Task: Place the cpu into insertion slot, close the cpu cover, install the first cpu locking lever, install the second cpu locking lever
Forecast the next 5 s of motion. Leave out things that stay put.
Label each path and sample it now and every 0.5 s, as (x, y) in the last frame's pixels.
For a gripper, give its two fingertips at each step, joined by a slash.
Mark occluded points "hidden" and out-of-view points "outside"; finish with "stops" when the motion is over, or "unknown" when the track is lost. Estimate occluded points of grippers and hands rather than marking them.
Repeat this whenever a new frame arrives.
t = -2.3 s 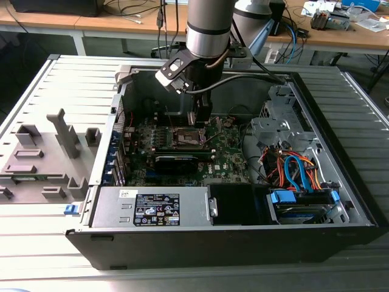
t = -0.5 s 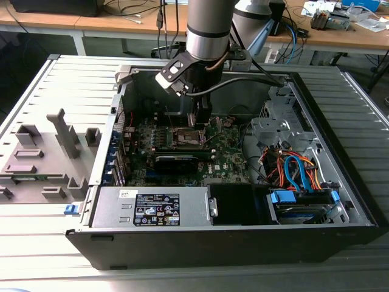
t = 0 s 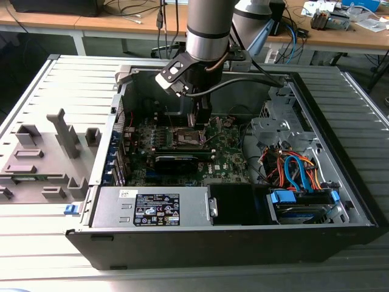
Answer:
square CPU chip: (196, 125) (195, 125) (195, 126) (194, 126) (193, 127) (193, 128) (192, 130) (191, 131) (190, 132) stops
gripper: (198, 129)/(197, 116) (198, 129)/(197, 116) (198, 129)/(196, 116) (197, 129)/(195, 117) (195, 132)/(194, 119) (195, 133)/(194, 120) (194, 134)/(193, 121) (192, 135)/(191, 122) (192, 136)/(191, 124) (191, 138)/(190, 125) (190, 139)/(189, 126)

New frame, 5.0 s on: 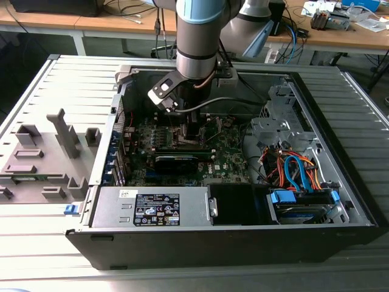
gripper: (190, 139)/(189, 126) (190, 140)/(189, 127) (189, 141)/(188, 128) (189, 142)/(188, 129) (188, 142)/(187, 129) (188, 143)/(187, 131) (188, 145)/(187, 132) stops

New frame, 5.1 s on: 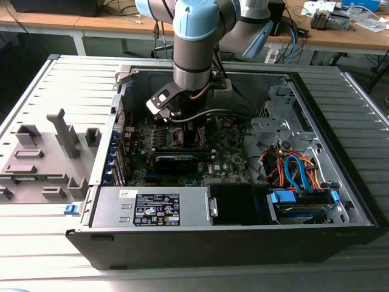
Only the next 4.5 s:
gripper: (187, 147)/(187, 131) (188, 147)/(187, 130) (187, 146)/(187, 130) (187, 145)/(186, 129) (187, 145)/(186, 129) (187, 145)/(186, 129) (187, 143)/(186, 127) (187, 141)/(186, 125) stops

